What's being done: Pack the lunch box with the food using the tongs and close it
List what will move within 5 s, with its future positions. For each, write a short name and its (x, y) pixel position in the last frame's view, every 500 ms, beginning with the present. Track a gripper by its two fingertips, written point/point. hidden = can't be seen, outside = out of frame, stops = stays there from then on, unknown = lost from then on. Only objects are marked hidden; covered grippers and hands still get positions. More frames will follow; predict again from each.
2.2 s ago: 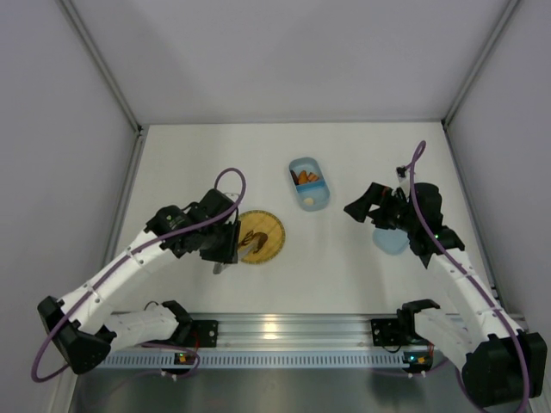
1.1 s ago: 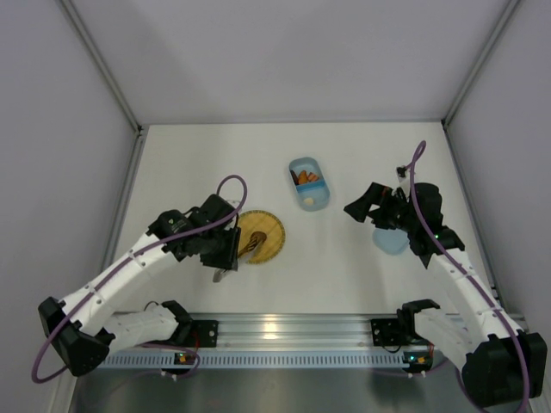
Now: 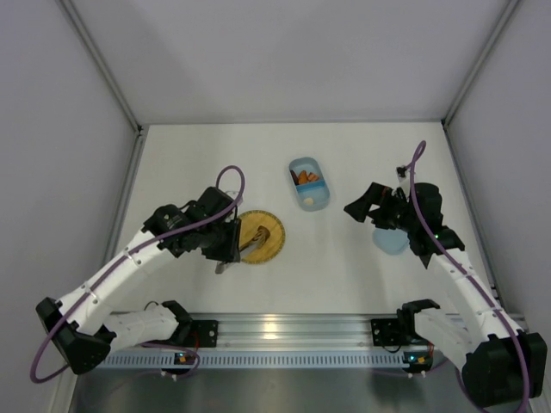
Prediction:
metal tongs: (240, 252) (240, 248) (243, 241) (261, 217) (280, 193) (294, 177) (299, 172) (301, 170) (288, 170) (257, 173) (212, 178)
brown food piece: (262, 233) (262, 231) (265, 222) (280, 200) (294, 178) (305, 164) (307, 161) (310, 168) (311, 174) stops
robot's left gripper: (231, 258)/(238, 260) (231, 255)/(239, 256) (233, 248)/(241, 249) (251, 225)/(259, 226) (276, 198)/(283, 199) (288, 185)/(294, 185) (291, 181)/(298, 181) (293, 179)/(300, 180) (292, 178)/(302, 178) (245, 184)/(256, 181) (209, 196)/(223, 186)

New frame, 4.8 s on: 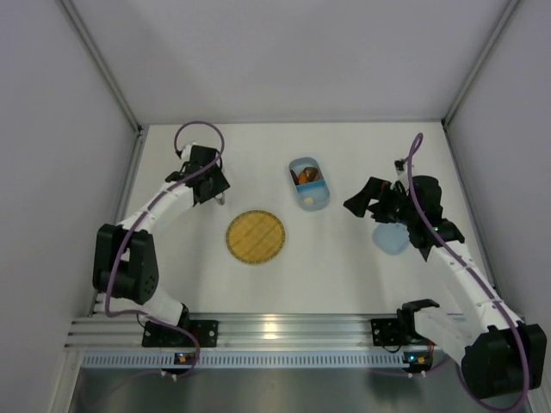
blue lunch box lid: (398, 229) (398, 229) (398, 229) (398, 229) (398, 229) (398, 229) (398, 229) (398, 229) (398, 229) (393, 226) (381, 222)
robot's left gripper: (210, 195)/(224, 187) (211, 201)/(226, 190) (211, 190)/(229, 175) (232, 169)/(253, 158) (312, 180)/(334, 180) (323, 196)/(344, 197) (323, 199)/(343, 200) (321, 201)/(342, 203) (320, 204)/(341, 205) (320, 206)/(341, 207) (320, 213)/(340, 214)
robot's right gripper: (345, 203)/(368, 207) (348, 202)/(372, 208) (363, 194)/(390, 205) (400, 206)/(425, 226) (409, 225)/(424, 250) (415, 232)/(425, 247) (421, 228)/(427, 237) (422, 225)/(428, 232) (421, 226)/(426, 233) (422, 229)/(423, 229) (404, 220)/(404, 220)

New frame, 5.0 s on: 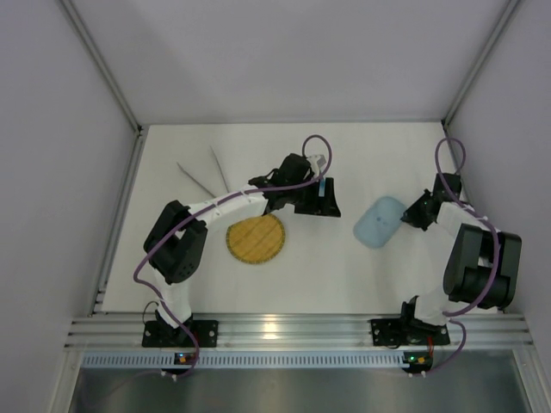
blue lunch box lid: (380, 222) (378, 214) (371, 214) (369, 216) (368, 217) (367, 218) (361, 219) (346, 223) (346, 224) (345, 225) (341, 226)
robot's left gripper: (320, 213)/(340, 215) (320, 215)/(340, 216) (330, 223)/(351, 229) (339, 225)/(361, 237) (329, 224)/(352, 236) (329, 222)/(352, 235) (325, 226)/(348, 238) (325, 242)/(346, 258) (318, 239)/(337, 256) (326, 246)/(343, 264) (327, 242)/(339, 255)
robot's right gripper: (403, 219)/(403, 219) (401, 211)/(401, 211) (391, 207)/(392, 207) (391, 206)/(392, 206) (394, 204)/(399, 208) (391, 208)/(396, 211) (390, 212)/(394, 213) (374, 222)/(374, 222) stops

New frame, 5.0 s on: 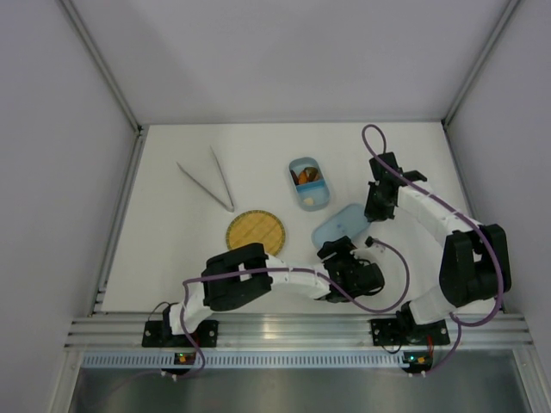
blue lunch box lid: (341, 226) (341, 227) (338, 226) (334, 216) (337, 213) (347, 220) (312, 180) (316, 171) (312, 166) (304, 172) (304, 176)
robot's left gripper: (326, 243)/(340, 256) (330, 242)/(337, 247) (332, 243)/(334, 245) (332, 232)/(334, 234) (333, 229)/(336, 231) (336, 237)/(339, 240) (302, 191)/(305, 191) (306, 178)/(308, 176) (303, 177)/(305, 176) (297, 183)/(298, 182) (297, 187)/(298, 186)
robot's right gripper: (370, 220)/(371, 220) (371, 219)/(371, 219) (368, 216)/(370, 216) (366, 191)/(384, 197) (377, 165)/(396, 174) (374, 142)/(391, 153) (384, 154)/(402, 165) (374, 169)/(391, 178) (357, 174)/(371, 181) (345, 167)/(358, 174) (337, 169)/(348, 174)

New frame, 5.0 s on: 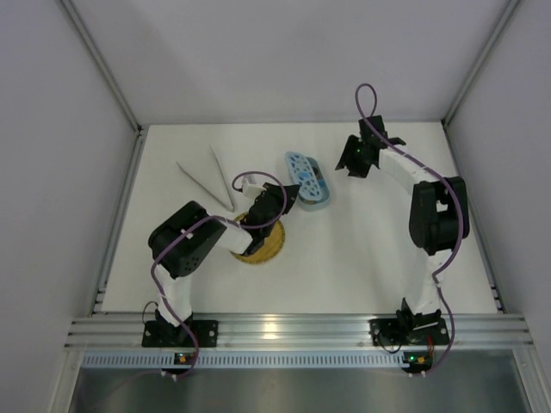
robot's right gripper: (337, 169)/(348, 174) (334, 173)/(344, 177) (331, 175)/(341, 179) (332, 175)/(342, 179) (332, 175)/(342, 179) (332, 177)/(342, 181) stops

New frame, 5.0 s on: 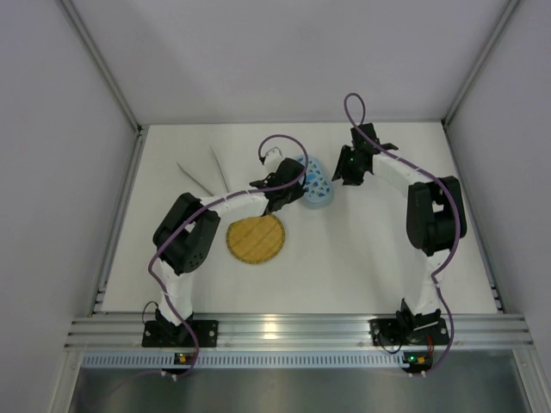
blue lunch box lid: (313, 179) (313, 179) (313, 179) (313, 179) (313, 179) (313, 179) (313, 179) (313, 180) (308, 182) (303, 183) (303, 183)
blue lunch box: (313, 182) (313, 182) (313, 182) (313, 182) (313, 182) (313, 182) (313, 182) (313, 182) (308, 184) (303, 186) (303, 186)
robot's left gripper: (299, 190)/(299, 190) (298, 186)/(301, 185) (288, 172)/(291, 170) (281, 173)/(284, 171) (284, 171)/(286, 170) (286, 166)/(288, 164) (287, 167)/(289, 166) (284, 168)/(287, 167) (284, 157)/(287, 156) (288, 164)/(291, 162) (290, 176)/(293, 176)
robot's right gripper: (333, 180)/(342, 184) (333, 179)/(342, 183) (334, 174)/(341, 176) (330, 162)/(336, 164) (333, 163)/(340, 165) (333, 164)/(340, 166) (331, 174)/(337, 176) (331, 180)/(337, 182) (326, 186)/(332, 188) (324, 189)/(330, 191) (327, 177)/(333, 179)

